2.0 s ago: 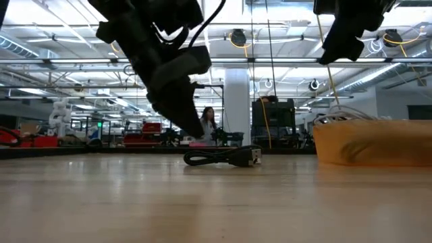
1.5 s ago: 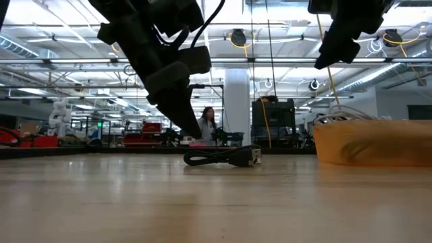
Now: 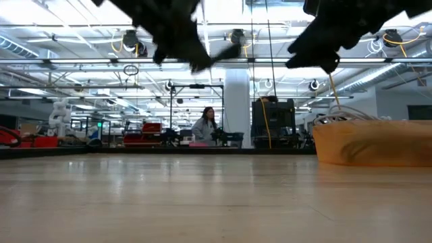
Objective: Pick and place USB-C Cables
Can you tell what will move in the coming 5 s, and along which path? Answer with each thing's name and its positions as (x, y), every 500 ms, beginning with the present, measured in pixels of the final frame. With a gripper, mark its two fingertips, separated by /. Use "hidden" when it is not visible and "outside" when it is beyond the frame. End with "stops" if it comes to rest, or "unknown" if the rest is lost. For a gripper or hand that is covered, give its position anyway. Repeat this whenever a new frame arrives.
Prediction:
black bundled USB cable: (216, 57) hidden hidden hidden hidden hidden (301, 36) (351, 79) (386, 107) (391, 111) (401, 113)
robot's left gripper: (212, 67)/(213, 66) outside outside outside outside outside outside outside outside outside outside
robot's right gripper: (290, 53)/(288, 65) outside/(292, 2) outside outside outside outside (273, 27)/(273, 29) (335, 87)/(335, 88) (373, 111)/(372, 114) (367, 90)/(368, 97) (363, 62)/(361, 77)

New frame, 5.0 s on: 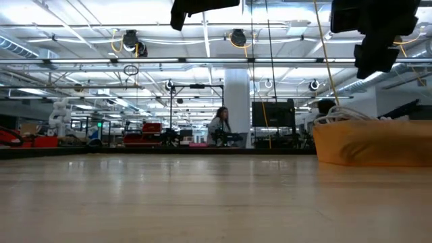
black bundled USB cable: (401, 113) (403, 113) (403, 113) (403, 113) (403, 113) (403, 113) (403, 113) (411, 116) (418, 118) stops
black coiled cable: hidden hidden hidden hidden hidden hidden (294, 54) (356, 91) (401, 118) (399, 114) (398, 113)
orange bin: (375, 143) (375, 143) (375, 143) (375, 143) (375, 143) (375, 143) (375, 143) (382, 143) (390, 142) stops
robot's left gripper: outside (237, 5)/outside (235, 7)/outside outside outside outside outside (228, 3)/outside (228, 11)/outside (228, 11)/outside (225, 5)/outside
robot's right gripper: (363, 62)/(361, 77) outside outside outside outside outside (293, 54)/(293, 54) (352, 101)/(352, 101) (395, 129)/(395, 129) (371, 105)/(373, 105) (335, 67)/(336, 72)

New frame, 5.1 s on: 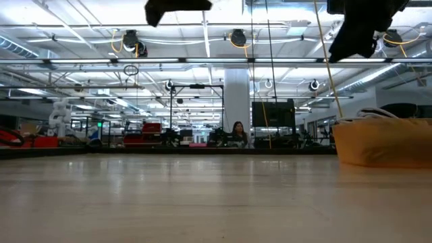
robot's left gripper: (214, 4)/outside (150, 8)/outside (101, 26)/(106, 19) (84, 40)/(90, 34) (99, 78)/(102, 70) (106, 61)/(95, 51) (94, 103)/(84, 94) stops
robot's right gripper: (332, 56)/(332, 63) (336, 28)/(335, 37) (333, 40)/(332, 48) (322, 61)/(320, 71) (328, 54)/(323, 65) (328, 58)/(323, 69) stops

